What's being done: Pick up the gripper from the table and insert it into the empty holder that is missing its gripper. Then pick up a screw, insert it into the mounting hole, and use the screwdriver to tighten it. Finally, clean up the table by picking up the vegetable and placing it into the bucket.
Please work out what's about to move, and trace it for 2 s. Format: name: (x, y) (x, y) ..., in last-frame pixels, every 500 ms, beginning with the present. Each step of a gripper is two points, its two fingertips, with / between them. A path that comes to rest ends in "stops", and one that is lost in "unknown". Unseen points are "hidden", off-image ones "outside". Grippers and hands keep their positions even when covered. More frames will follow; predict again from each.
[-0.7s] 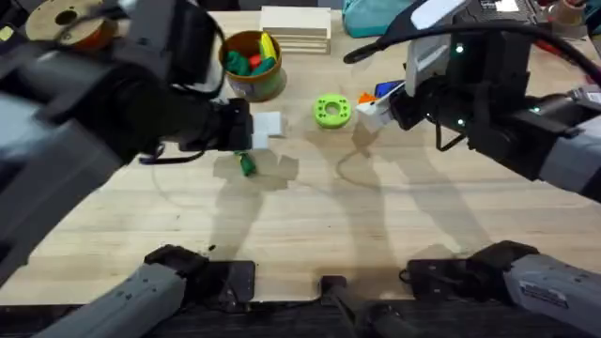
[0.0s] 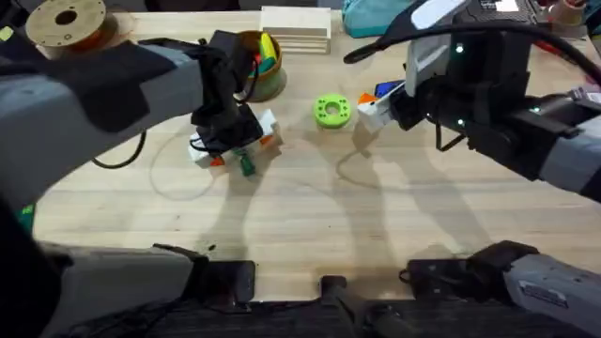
green toy vegetable: (245, 162) (254, 140) (258, 117) (251, 94) (245, 70)
left gripper: (267, 142)/(218, 163) (265, 125)/(237, 136) (263, 102)/(243, 110) (261, 72)/(230, 85) (258, 42)/(217, 61)

